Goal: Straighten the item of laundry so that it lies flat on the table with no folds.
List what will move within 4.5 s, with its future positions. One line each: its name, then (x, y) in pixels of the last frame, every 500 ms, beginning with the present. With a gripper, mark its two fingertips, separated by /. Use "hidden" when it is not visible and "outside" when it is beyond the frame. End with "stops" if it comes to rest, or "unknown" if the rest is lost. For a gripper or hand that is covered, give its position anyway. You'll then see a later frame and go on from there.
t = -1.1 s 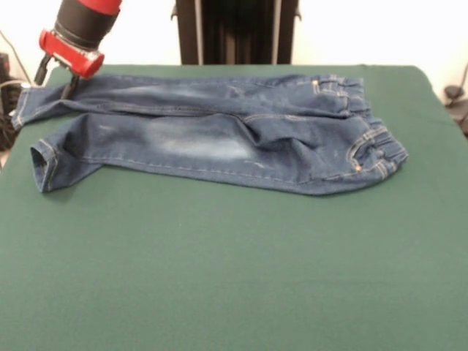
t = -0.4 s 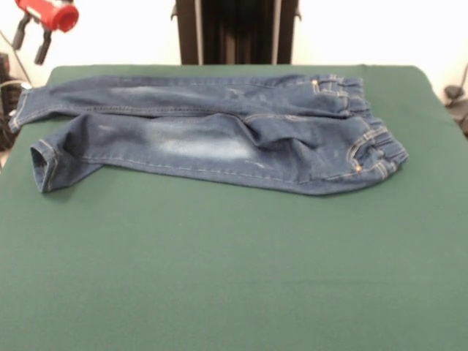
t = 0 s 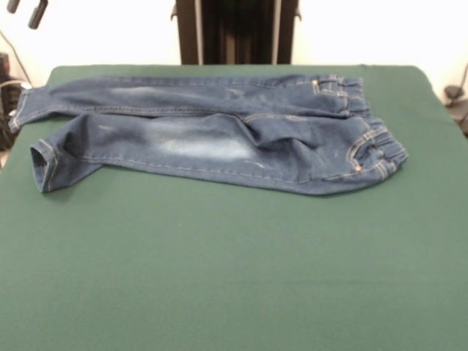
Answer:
gripper: (33, 21)/(17, 8) (61, 17)/(47, 5) (89, 27)/(76, 16) (112, 34)/(99, 23) (149, 45)/(137, 34) (186, 42)/(174, 30) (208, 31)/(197, 18) (186, 19)/(177, 5) (164, 2)/outside (195, 2)/outside

